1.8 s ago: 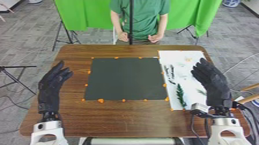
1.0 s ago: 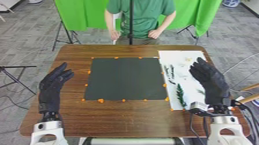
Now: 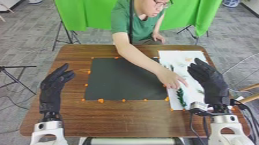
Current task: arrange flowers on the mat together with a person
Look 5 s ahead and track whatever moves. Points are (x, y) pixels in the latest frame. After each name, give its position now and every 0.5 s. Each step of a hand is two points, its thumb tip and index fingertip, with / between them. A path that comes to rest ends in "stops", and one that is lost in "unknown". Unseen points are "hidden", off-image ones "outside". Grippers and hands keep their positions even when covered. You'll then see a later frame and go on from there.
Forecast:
green leafy sprig: (180, 96) (170, 83) (118, 87) (98, 88) stops
left robot hand: (75, 74)/(68, 64) (75, 75)/(68, 64) (74, 75)/(67, 64) (74, 74)/(66, 63) (74, 73)/(66, 62) (73, 74)/(64, 64) (70, 78)/(62, 68) stops
right robot hand: (188, 70)/(195, 58) (187, 70)/(195, 60) (188, 70)/(196, 59) (188, 70)/(196, 58) (189, 69)/(196, 58) (189, 69)/(196, 58) (192, 70)/(199, 59) (234, 73)/(244, 71) (218, 90)/(232, 85) (208, 100)/(223, 94) (210, 102)/(220, 97)
human hand on the left: (178, 85)/(188, 86) (165, 77)/(165, 80) (118, 78)/(116, 80) (102, 79)/(98, 80) (106, 78)/(102, 79) (105, 72)/(101, 72) (102, 37)/(99, 41) (127, 35)/(127, 39) stops
human hand on the right: (155, 39)/(163, 43) (155, 39)/(163, 43) (154, 40)/(162, 44) (154, 41)/(162, 44) (154, 41)/(163, 44) (155, 41)/(163, 44) (155, 40)/(163, 44) (149, 35)/(151, 39) stops

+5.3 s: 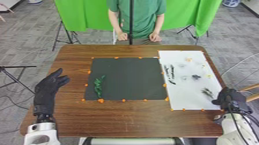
olive branched sprig: (213, 96) (187, 88) (161, 80) (138, 75) (127, 80) (124, 80) (120, 83) (119, 85) (117, 90) stops
left robot hand: (69, 79)/(62, 69) (69, 80)/(62, 70) (69, 81)/(62, 70) (69, 82)/(63, 71) (72, 82)/(65, 72) (73, 83)/(66, 72) stops
right robot hand: (212, 102)/(218, 98) (188, 93)/(194, 89) (165, 83)/(171, 80) (144, 77)/(149, 74) (133, 83)/(138, 79) (129, 84)/(135, 80) (125, 88)/(131, 84) (124, 88)/(130, 84) (124, 86)/(130, 83) (122, 88)/(129, 84) (133, 82)/(139, 74)

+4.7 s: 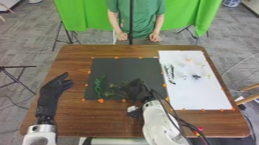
dark forked sprig: (170, 74) (170, 74) (170, 74) (170, 74) (170, 74) (167, 73) (161, 69) (154, 70) (144, 86) stops
right robot hand: (122, 89)/(129, 84) (141, 78)/(145, 68) (159, 67)/(162, 52) (192, 75)/(201, 60) (215, 84)/(230, 70) (215, 86)/(230, 73) (212, 87)/(224, 74) (208, 87)/(218, 74) (201, 83)/(209, 70) (201, 82)/(208, 69) (201, 84)/(208, 71)
human hand on the left: (127, 36)/(127, 39) (127, 36)/(126, 39) (126, 36)/(126, 39) (117, 38)/(115, 41) (131, 48)/(129, 52) (159, 62)/(158, 66) (156, 66)/(154, 69) (151, 71)/(149, 74) (142, 85)/(140, 87) (128, 51)/(125, 55) (127, 43)/(126, 46)

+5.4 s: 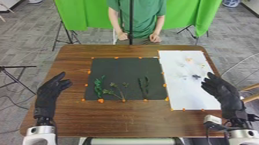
white flower: (184, 77) (184, 77) (184, 77) (184, 77) (184, 77) (160, 70) (135, 62) (116, 56) hidden hidden hidden
left robot hand: (72, 83)/(65, 72) (72, 83)/(65, 72) (72, 83)/(65, 72) (73, 83)/(66, 72) (74, 83)/(66, 72) (68, 84)/(59, 74) (62, 85)/(52, 75) (58, 86)/(49, 76) (67, 85)/(59, 75) (72, 83)/(64, 74) (74, 83)/(66, 73)
right robot hand: (202, 86)/(208, 73) (200, 76)/(207, 68) (187, 77)/(193, 69) (179, 81)/(183, 74) (182, 81)/(184, 75) (158, 72)/(160, 67) (134, 63)/(135, 59) (105, 61)/(105, 57) (84, 74)/(81, 68) (86, 76)/(82, 70) (88, 78)/(84, 73)

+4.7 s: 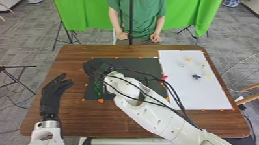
purple flower: (196, 77) (196, 77) (196, 77) (196, 77) (196, 77) (196, 77) (196, 77) (191, 74) (184, 72) (178, 69) (120, 72)
left robot hand: (73, 83)/(66, 73) (74, 83)/(66, 72) (74, 83)/(66, 73) (73, 83)/(65, 73) (70, 85)/(62, 75) (68, 86)/(60, 76) (68, 87)/(60, 77) (69, 87)/(61, 77) (70, 88)/(63, 78) stops
right robot hand: (88, 75)/(84, 69) (88, 80)/(85, 75) (89, 85)/(86, 80) (88, 84)/(85, 79) (89, 76)/(83, 70) (138, 26)/(134, 14) (189, 54)/(201, 40) (197, 70)/(212, 56) (195, 77)/(208, 64) (193, 84)/(205, 72) (192, 84)/(203, 72)
human hand on the left: (127, 36)/(127, 39) (127, 36)/(127, 39) (127, 36)/(127, 39) (127, 36)/(127, 39) (127, 36)/(127, 39) (119, 38)/(116, 41) (101, 35)/(97, 39) (120, 43)/(116, 47) (148, 55)/(145, 59) (176, 67)/(175, 70) (118, 71)/(116, 74)

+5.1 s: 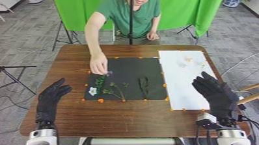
small white and yellow flower: hidden (209, 76) hidden (209, 76) (209, 76) (209, 76) (209, 76) (204, 70) (141, 56) (122, 71) (107, 83)
right robot hand: (192, 84)/(203, 72) (191, 84)/(202, 73) (193, 84)/(202, 73) (205, 79)/(209, 63) (208, 74)/(214, 64) (207, 77)/(214, 70) (206, 80)/(207, 75) (204, 72)/(206, 68) (144, 57)/(142, 52) (124, 70)/(121, 65) (107, 80)/(103, 75)
human hand on the left: (106, 71)/(105, 74) (104, 70)/(101, 72) (110, 44)/(107, 47) (124, 33)/(123, 36) (127, 35)/(126, 38) stops

